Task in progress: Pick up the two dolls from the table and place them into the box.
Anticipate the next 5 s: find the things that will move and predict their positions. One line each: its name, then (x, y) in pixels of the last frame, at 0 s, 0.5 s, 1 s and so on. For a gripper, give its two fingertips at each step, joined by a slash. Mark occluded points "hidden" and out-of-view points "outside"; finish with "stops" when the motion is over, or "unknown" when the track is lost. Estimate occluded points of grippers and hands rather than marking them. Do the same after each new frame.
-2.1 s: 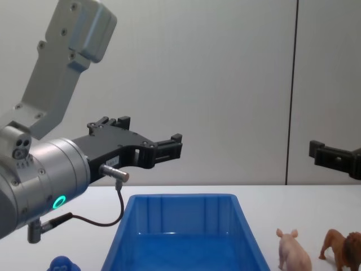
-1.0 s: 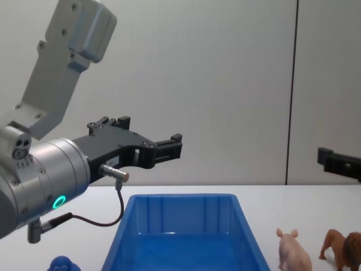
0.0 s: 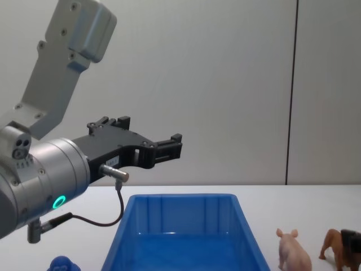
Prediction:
brown lion figurine: (345, 250) (345, 250) (345, 250) (341, 234) (323, 189) (277, 169) (236, 210) (195, 252) (178, 269) stops
right gripper: (345, 238)/(360, 230) (342, 248)/(360, 240) (338, 257)/(360, 251) (336, 240)/(359, 234) (315, 196)/(344, 189) (275, 169)/(306, 160) (254, 174)/(289, 165) (234, 179)/(272, 170) (251, 186)/(292, 177) (268, 213)/(309, 203) (284, 241)/(327, 230)

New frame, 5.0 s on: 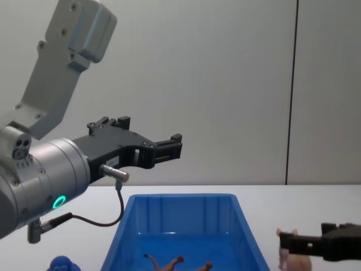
brown lion figurine: (178, 269) (178, 269) (178, 269) (178, 269) (178, 269) (178, 269) (175, 269) (171, 270) stops
pink pig figurine: (294, 253) (294, 253) (293, 252) (290, 240) (283, 196) (251, 187) (210, 227) (186, 252) stops
left gripper: (125, 122)/(177, 141) (125, 122)/(177, 141) (125, 122)/(177, 141) (125, 122)/(177, 141) (125, 122)/(177, 141) (125, 122)/(177, 141) (125, 122)/(177, 141) (125, 122)/(177, 141) (125, 122)/(177, 141) (108, 127)/(161, 147) (71, 154)/(124, 174)
right gripper: (284, 241)/(327, 230) (277, 258)/(318, 248) (279, 266)/(311, 259) (284, 256)/(312, 250) (276, 212)/(306, 205) (245, 185)/(272, 180) (218, 182)/(247, 177) (228, 184)/(267, 177) (266, 190)/(306, 180) (278, 193)/(319, 182) (282, 194)/(323, 182)

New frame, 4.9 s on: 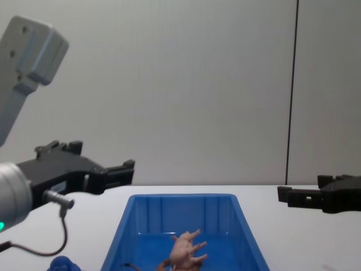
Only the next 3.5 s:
blue round toy figure: (63, 267) (63, 267) (63, 267) (63, 267) (64, 267) (67, 266) (69, 240) (94, 186)
left gripper: (76, 147)/(130, 167) (50, 185)/(103, 204) (40, 216)/(92, 235) (38, 238)/(89, 257) (47, 252)/(93, 268) (53, 261)/(91, 270) (55, 238)/(88, 245) (79, 184)/(111, 191)

